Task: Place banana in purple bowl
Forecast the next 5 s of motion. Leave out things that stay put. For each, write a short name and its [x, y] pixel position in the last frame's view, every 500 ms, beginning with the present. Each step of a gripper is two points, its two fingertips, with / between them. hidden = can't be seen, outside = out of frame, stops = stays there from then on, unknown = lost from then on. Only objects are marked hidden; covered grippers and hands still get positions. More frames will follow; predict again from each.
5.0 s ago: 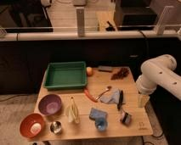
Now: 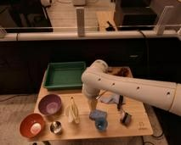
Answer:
robot's right gripper: [91, 109]/[81, 91] [87, 110]/[77, 92] [85, 109]/[74, 93] [82, 110]/[72, 94] [81, 111]/[70, 95] [81, 113]/[70, 97] [80, 113]/[70, 99] [79, 114]/[70, 100] [80, 115]/[69, 100] [80, 113]/[68, 100] [81, 111]/[65, 102]

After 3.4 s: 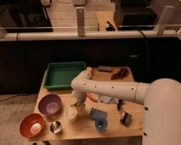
yellow banana bunch: [73, 111] [74, 111] [74, 111] [74, 111] [72, 114] [70, 119] [69, 120] [67, 119] [67, 117] stops
robot's right gripper: [79, 113]/[70, 100] [80, 115]/[69, 100] [80, 114]/[69, 100] [81, 111]/[66, 102] [78, 114]/[61, 108] [78, 121]/[60, 115] [77, 120]/[62, 115] [76, 119]/[61, 113] [80, 116]/[63, 108] [80, 115]/[62, 107] [78, 114]/[59, 105]

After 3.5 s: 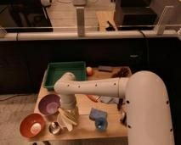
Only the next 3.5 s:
robot's right gripper: [76, 119]/[61, 113] [80, 116]/[63, 108] [80, 115]/[62, 107] [78, 114]/[59, 105] [72, 114]/[51, 107] [69, 117]/[49, 113] [68, 116]/[58, 114] [71, 114]/[61, 111]

